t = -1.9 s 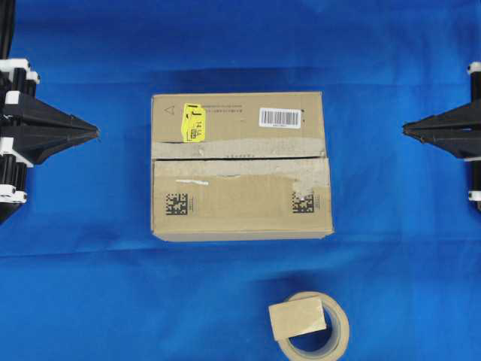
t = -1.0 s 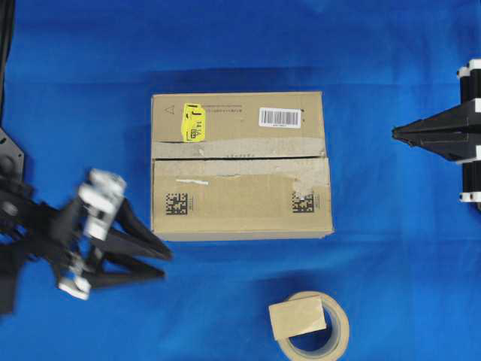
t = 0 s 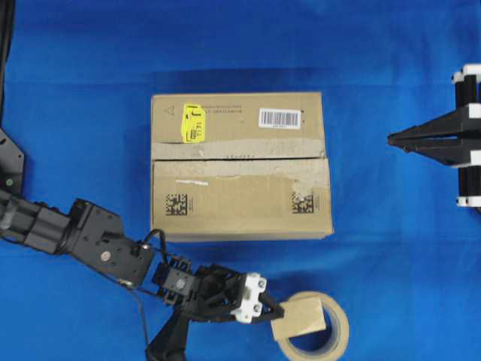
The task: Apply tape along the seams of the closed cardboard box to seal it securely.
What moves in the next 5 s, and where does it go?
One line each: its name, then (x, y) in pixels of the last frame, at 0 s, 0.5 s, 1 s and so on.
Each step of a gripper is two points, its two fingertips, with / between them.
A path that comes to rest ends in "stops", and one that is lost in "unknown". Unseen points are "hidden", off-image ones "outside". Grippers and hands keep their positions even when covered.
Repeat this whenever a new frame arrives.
piece of tan tape: (298, 318) (293, 317) (287, 316) (272, 292) (262, 222) (260, 170) (252, 157) (246, 156) (244, 156) stops
robot's left gripper: (284, 321)/(261, 321) (286, 322)/(269, 322) (272, 320)/(269, 320) (257, 309)/(255, 309) (247, 225)/(246, 226) (251, 162)/(250, 164) (243, 156)/(241, 157) (233, 153)/(231, 155) stops
robot's right gripper: (404, 148)/(402, 131) (403, 149)/(401, 132) (402, 150)/(400, 133) (403, 151)/(401, 133) (415, 145)/(413, 127) (415, 143)/(412, 125) (402, 135)/(401, 117) (378, 129)/(378, 111) (307, 139)/(308, 112) (259, 161)/(261, 118) (251, 175)/(253, 135)

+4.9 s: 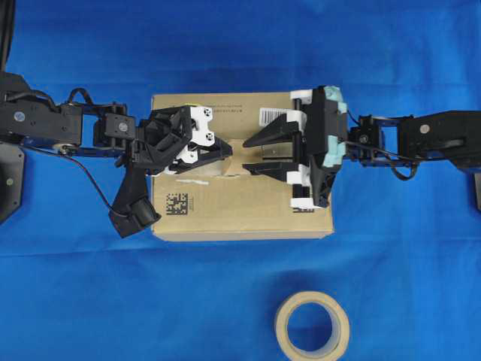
robot's left gripper: (233, 155)/(231, 156) (232, 156)/(229, 157) (228, 157)/(225, 158) (237, 145)/(209, 157) (229, 148)/(199, 159) (226, 143)/(195, 155) (226, 118)/(205, 147) (228, 151)/(227, 154) (240, 152)/(240, 155) (217, 157)/(217, 160) (203, 159)/(203, 162)
robot's right gripper: (254, 175)/(256, 134) (250, 177)/(252, 138) (251, 178)/(254, 139) (251, 177)/(254, 139) (251, 177)/(255, 139) (253, 177)/(257, 139) (279, 167)/(282, 125) (253, 131)/(255, 117) (236, 148)/(238, 135) (241, 157)/(243, 145) (268, 160)/(270, 148)

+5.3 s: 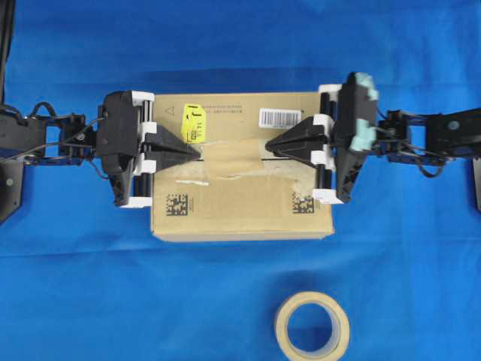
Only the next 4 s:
robot's left gripper: (198, 155)/(198, 158) (231, 164)/(231, 167) (225, 177)/(225, 180) (213, 178)/(213, 181) (205, 176)/(205, 179) (180, 164)/(180, 167) (123, 159)/(122, 162) (99, 164)/(99, 167) (98, 165)/(97, 168)
robot's right gripper: (278, 152)/(279, 139) (247, 146)/(249, 133) (231, 164)/(233, 151) (256, 178)/(258, 166) (273, 183)/(275, 171) (318, 170)/(318, 155) (380, 165)/(378, 151) (394, 170)/(393, 156) (396, 169)/(395, 156)

